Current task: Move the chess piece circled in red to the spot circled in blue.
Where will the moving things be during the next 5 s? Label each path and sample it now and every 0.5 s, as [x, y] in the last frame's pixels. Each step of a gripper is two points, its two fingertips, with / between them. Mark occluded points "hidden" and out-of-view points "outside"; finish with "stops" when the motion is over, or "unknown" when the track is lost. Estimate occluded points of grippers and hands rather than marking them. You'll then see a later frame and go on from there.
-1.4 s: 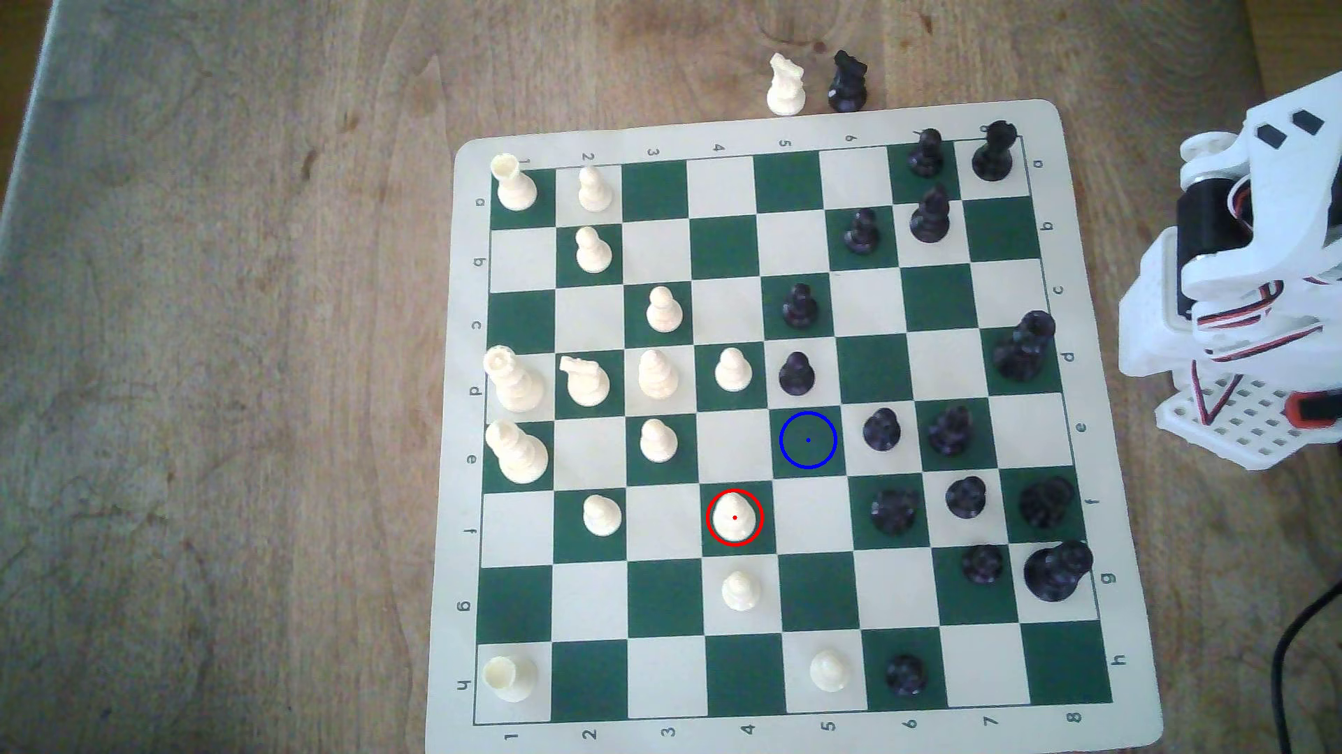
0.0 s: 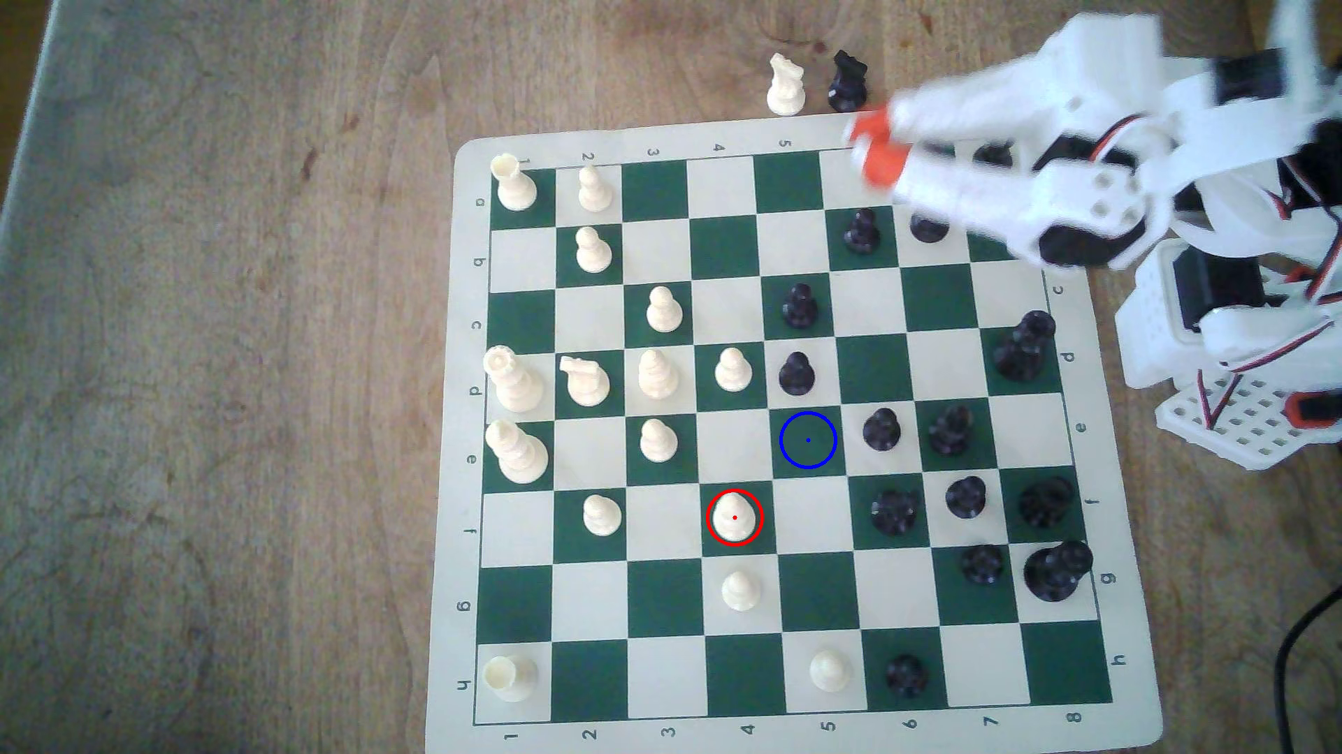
white chess bishop: [734, 515] [734, 515] [734, 515] [734, 515] [734, 515] [733, 516] [735, 508] [739, 491] [756, 472] [791, 449] [803, 442]
gripper: [827, 163]/[827, 164] [798, 397]/[801, 405] [765, 480]/[782, 515] [728, 498]/[739, 521] [716, 506]/[732, 535] [723, 503]/[736, 530] [716, 508]/[724, 523] [708, 484]/[714, 499] [779, 441]/[786, 456] [789, 425]/[795, 439] [785, 427]/[791, 441]

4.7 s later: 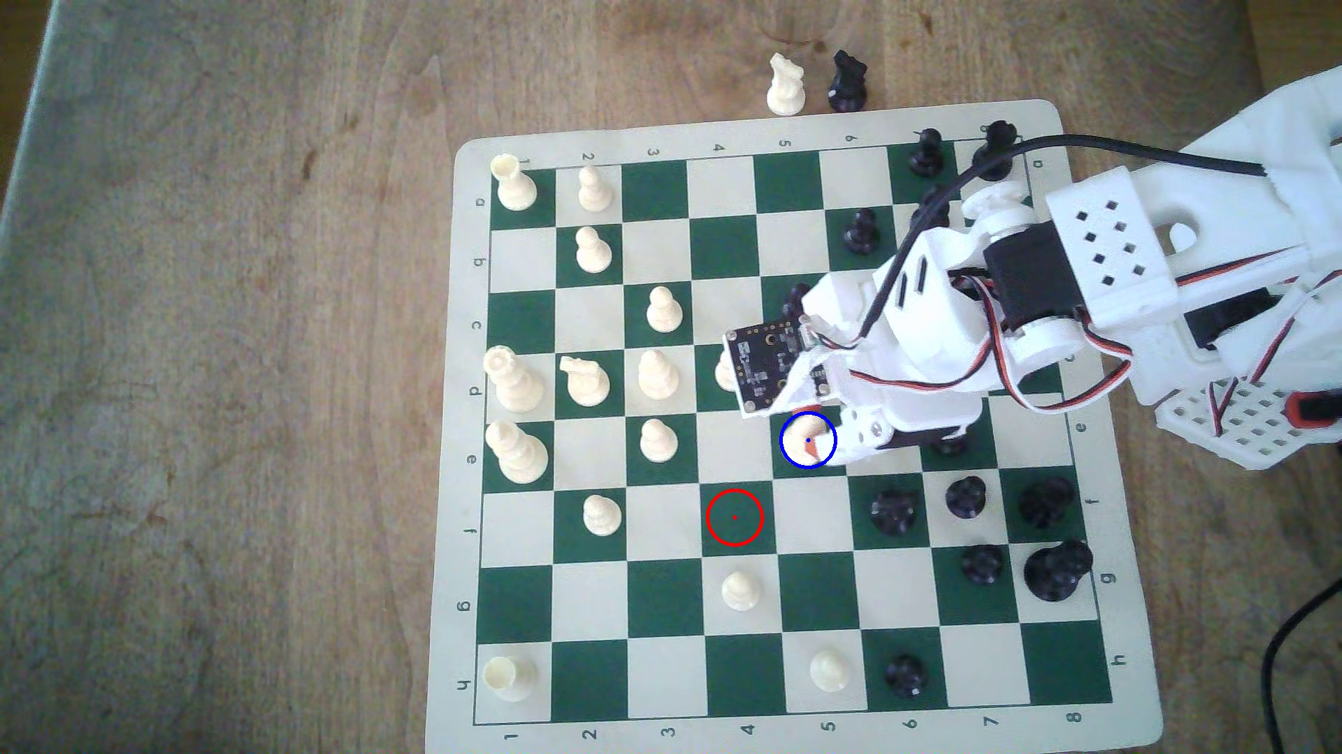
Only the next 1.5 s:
gripper: [790, 424]/[796, 438] [785, 428]/[791, 442] [791, 421]/[796, 435] [795, 423]/[810, 461]

